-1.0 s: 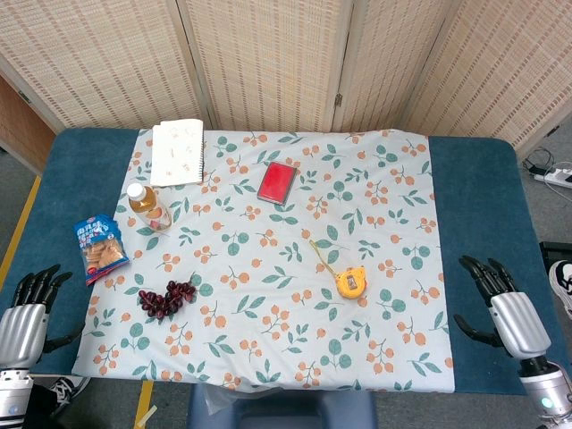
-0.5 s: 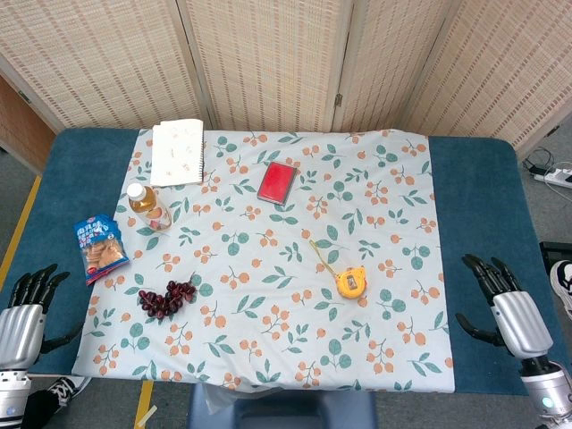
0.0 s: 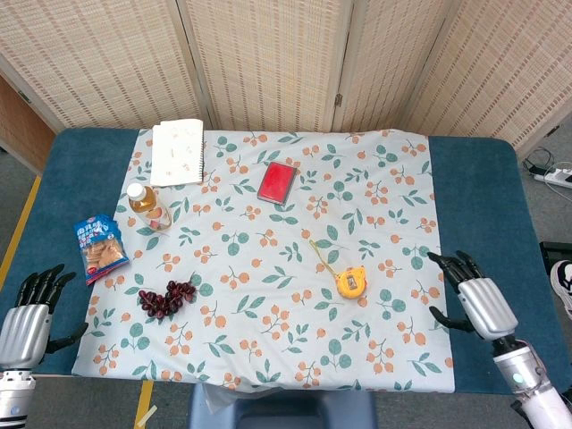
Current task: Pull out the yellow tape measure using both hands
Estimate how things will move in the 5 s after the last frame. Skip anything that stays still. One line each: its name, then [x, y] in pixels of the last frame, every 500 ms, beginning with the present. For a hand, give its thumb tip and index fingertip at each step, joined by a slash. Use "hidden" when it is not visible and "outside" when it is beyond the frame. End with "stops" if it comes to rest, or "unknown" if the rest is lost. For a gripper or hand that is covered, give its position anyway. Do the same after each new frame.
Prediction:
yellow tape measure: [350, 282] [350, 282] [350, 283] [349, 286] [348, 301] [338, 307] [338, 307] [333, 302] [329, 291] [329, 286] [326, 279]
left robot hand: [88, 324]/[75, 273] [90, 324]/[80, 274] [92, 325]/[82, 276] [93, 326]/[83, 277] [94, 326]/[84, 277] [91, 328]/[81, 278] [91, 328]/[80, 278] [91, 328]/[80, 278] [91, 328]/[80, 278] [91, 328]/[80, 278] [110, 317]/[101, 266]
right robot hand: [430, 307]/[428, 254] [389, 293]/[375, 253] [368, 287]/[354, 250] [366, 295]/[350, 260] [373, 329]/[354, 291] [366, 329]/[341, 292] [360, 315]/[334, 276] [340, 315]/[314, 275] [335, 303]/[312, 266] [335, 296]/[315, 266] [329, 291]/[315, 263]

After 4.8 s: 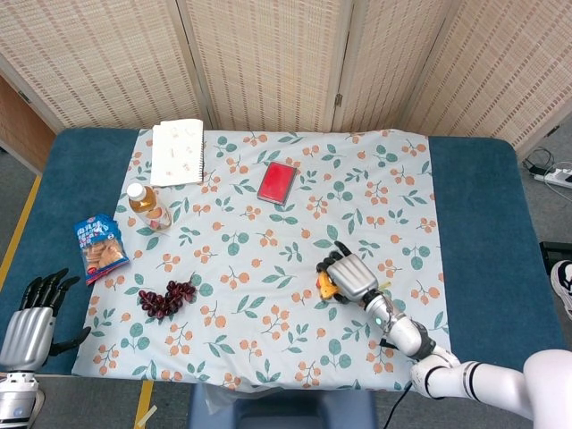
yellow tape measure: [330, 285] [320, 270] [294, 259] [268, 258] [259, 263] [257, 266] [258, 269] [262, 269] [264, 269] [266, 268] [287, 264]
left robot hand: [90, 328]/[80, 278] [139, 301]/[132, 248] [201, 287]/[200, 228] [249, 287]/[257, 228] [261, 288]/[275, 231] [258, 285]/[275, 231] [258, 284]/[273, 233] [253, 276]/[266, 232] [251, 272]/[259, 250] [248, 268]/[252, 265] [229, 260]/[233, 257]
right robot hand: [335, 295]/[318, 269] [319, 285]/[310, 254] [290, 276]/[288, 242] [264, 274]/[266, 238] [256, 279]/[258, 242] [255, 283]/[257, 246] [255, 285]/[255, 248] [258, 285]/[256, 251] [259, 285]/[257, 250] [261, 283]/[260, 249] [283, 279]/[282, 245]

